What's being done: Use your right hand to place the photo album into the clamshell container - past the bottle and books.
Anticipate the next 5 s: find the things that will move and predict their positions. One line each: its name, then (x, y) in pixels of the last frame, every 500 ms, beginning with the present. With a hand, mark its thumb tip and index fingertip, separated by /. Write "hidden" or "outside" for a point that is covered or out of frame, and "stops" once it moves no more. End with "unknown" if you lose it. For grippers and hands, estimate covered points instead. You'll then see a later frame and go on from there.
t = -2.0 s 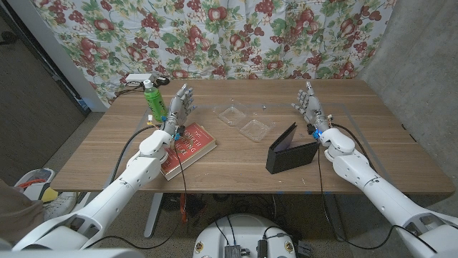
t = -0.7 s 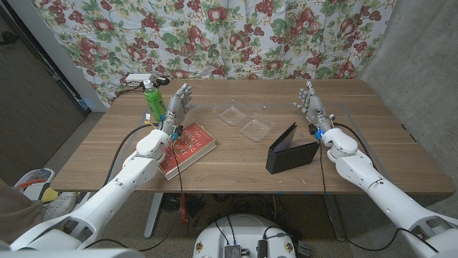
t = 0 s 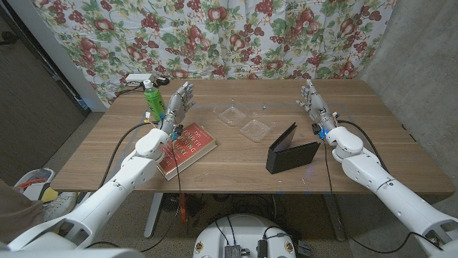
right robot hand: (308, 80)/(303, 87) (310, 80)/(304, 85) (311, 79)/(306, 84) (312, 78)/(308, 83) (311, 77)/(309, 80) (307, 77)/(306, 74) (304, 77)/(305, 74) (301, 79)/(303, 75) (295, 84)/(299, 77) (293, 88)/(296, 77) (292, 94)/(293, 81)

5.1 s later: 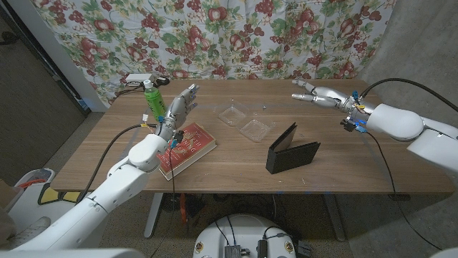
right robot hand: (292, 95)/(293, 82) (290, 105)/(289, 87) (287, 110)/(285, 89) (285, 115)/(282, 91) (284, 122)/(279, 94) (284, 133)/(276, 101) (285, 140)/(275, 106) (287, 144)/(273, 108) (291, 149)/(274, 113) (294, 152)/(274, 118) (296, 154)/(273, 122)

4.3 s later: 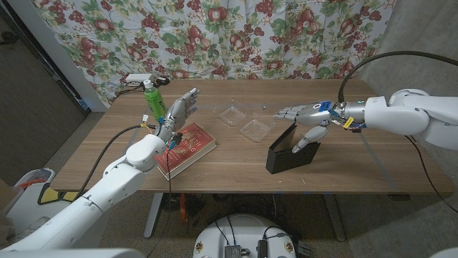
right robot hand: (293, 151)/(274, 116) (295, 153)/(273, 121) (297, 155)/(272, 125) (298, 157)/(272, 128) (298, 157)/(271, 130) (297, 158)/(270, 132) (297, 159)/(270, 134) (296, 161)/(269, 136) stops

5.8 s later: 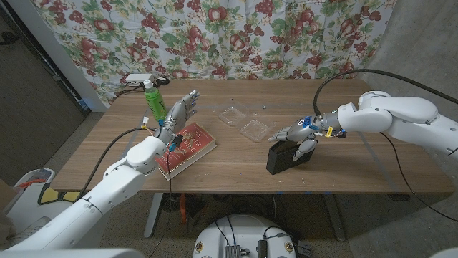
black photo album: (289, 153) (288, 153) (286, 152) (285, 152) (284, 152) (283, 151) (283, 148) (283, 143) (282, 137) (281, 130) (279, 122)
right robot hand: (294, 159)/(268, 140) (293, 158)/(270, 143) (292, 156)/(272, 143) (290, 154)/(273, 143) (289, 153)/(275, 143) (289, 151)/(276, 141) (289, 149)/(276, 138) (288, 144)/(276, 133) (288, 138)/(276, 127) (287, 130)/(276, 118) (285, 122)/(274, 109)

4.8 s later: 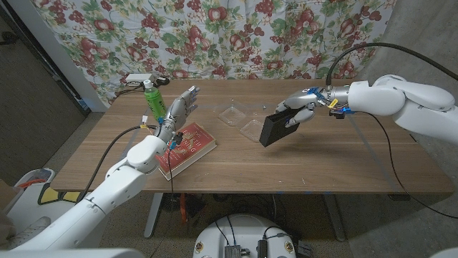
black photo album: (281, 125) (277, 116) (272, 108) (266, 102) (260, 97) (256, 97) (251, 98) (247, 98) (243, 98) (240, 98) (237, 99)
right robot hand: (286, 126)/(276, 113) (283, 117)/(273, 103) (278, 108)/(269, 95) (272, 104)/(263, 91) (266, 100)/(256, 88) (262, 100)/(253, 89) (259, 100)/(250, 90) (255, 100)/(246, 91) (251, 100)/(243, 91) (248, 100)/(240, 91) (245, 101)/(237, 92)

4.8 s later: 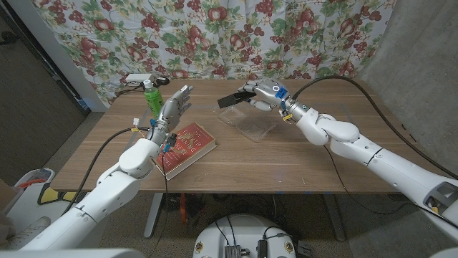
black photo album: (238, 98) (235, 100) (234, 102) (232, 103) (232, 106) (233, 107) (234, 109) (235, 110) (237, 113) (239, 115) (244, 117)
right robot hand: (245, 100)/(238, 91) (243, 102)/(235, 93) (242, 103)/(234, 95) (240, 105)/(232, 97) (240, 108)/(232, 100) (241, 110)/(233, 102) (242, 111)/(234, 104) (243, 113)/(235, 105) (245, 117)/(237, 107) (248, 121)/(240, 108) (253, 124)/(243, 109)

